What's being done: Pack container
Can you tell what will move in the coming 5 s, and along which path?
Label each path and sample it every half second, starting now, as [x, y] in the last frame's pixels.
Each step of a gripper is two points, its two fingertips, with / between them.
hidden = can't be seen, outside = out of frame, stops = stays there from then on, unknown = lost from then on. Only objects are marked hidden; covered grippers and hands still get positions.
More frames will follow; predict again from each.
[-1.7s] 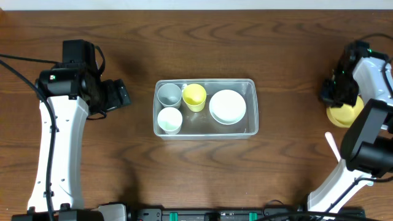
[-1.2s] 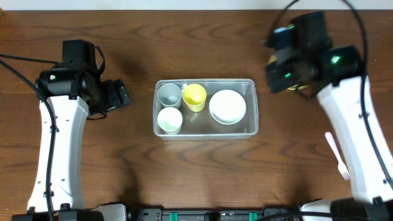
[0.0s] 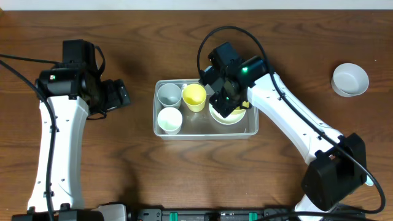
robot's right gripper: [220, 105]/[220, 105] [219, 108]/[222, 105] [215, 106]/[223, 100] [280, 40]/[314, 37] [335, 59]/[364, 61] [321, 77]/[344, 78] [329, 81]/[333, 82] [333, 81]/[333, 81] [309, 54]/[309, 54] [237, 84]/[237, 84] [224, 111]/[224, 111]

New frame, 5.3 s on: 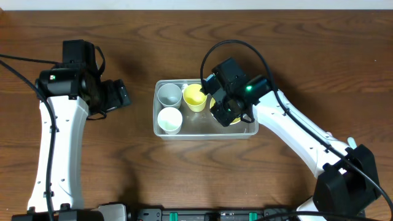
robot's right gripper: [219, 111]/[219, 111] [212, 114]/[224, 103] [219, 93]/[242, 81] [333, 93]/[368, 105] [317, 147]/[348, 168] [310, 135]/[334, 159] [334, 133]/[361, 153] [329, 141]/[359, 150] [322, 154]/[349, 158] [320, 158]/[344, 162] [326, 159]/[351, 162]

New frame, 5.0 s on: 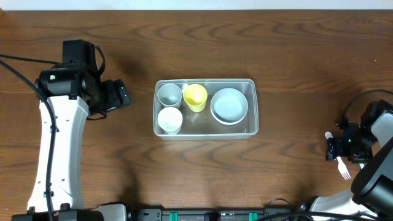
white plastic fork: [338, 156] [338, 156] [337, 156] [336, 156] [335, 156] [334, 154] [333, 152] [301, 109] [258, 81] [214, 109] [209, 122]
robot's right gripper: [326, 159]/[351, 162] [325, 157]/[349, 158] [324, 155]/[344, 156] [327, 154]/[337, 154] [328, 153]/[335, 154] [331, 153]/[333, 153] [331, 148]/[334, 149] [326, 102]/[329, 102] [254, 80]/[256, 79] [208, 107]/[209, 104] [205, 120]/[206, 118]

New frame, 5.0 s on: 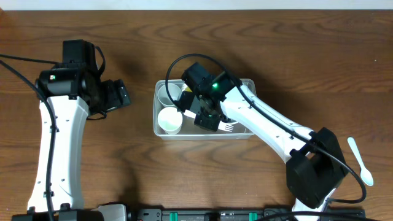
robot's right gripper: [205, 120]/[206, 118] [204, 123]/[207, 115] [248, 80]/[268, 71] [356, 106]/[388, 128] [374, 139]/[378, 173] [364, 147]/[353, 175] [357, 138]/[341, 163] [368, 146]/[352, 163] [359, 156]/[342, 179] [363, 162]/[349, 186] [367, 165]/[351, 187]

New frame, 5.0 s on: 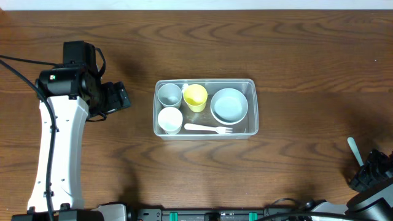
light blue plastic spoon: [360, 162] [360, 162] [360, 162] [360, 162] [357, 159] [356, 158] [355, 157] [354, 155] [357, 115] [291, 90] [254, 95]
robot's right gripper: [367, 165]/[351, 187] [372, 163]/[356, 183] [369, 164]/[355, 182] [365, 162]/[356, 175] [359, 159]/[356, 163] [358, 159]/[356, 162] [357, 158]/[356, 160] [356, 156]/[356, 158] [362, 112]/[362, 112] [293, 79]/[294, 79] [222, 92]/[222, 92]

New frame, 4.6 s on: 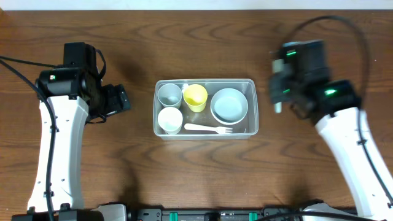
light blue plastic spoon: [278, 85] [248, 97] [218, 110] [206, 119] [207, 125] [208, 132] stops
robot's left gripper: [91, 118]/[123, 106] [91, 118]/[123, 106] [91, 118]/[123, 106] [91, 118]/[123, 106] [91, 118]/[123, 106] [102, 97]/[137, 94] [106, 88]/[141, 90] [100, 100]/[137, 104] [100, 136]/[137, 138] stops
robot's right gripper: [273, 82]/[273, 82] [220, 95]/[220, 95] [205, 115]/[205, 115] [206, 127]/[208, 120] [198, 115]/[200, 107] [243, 57]/[274, 54] [292, 59]/[322, 71] [309, 76]/[342, 90] [304, 135]/[336, 148] [302, 137]/[331, 151] [301, 140]/[330, 154]

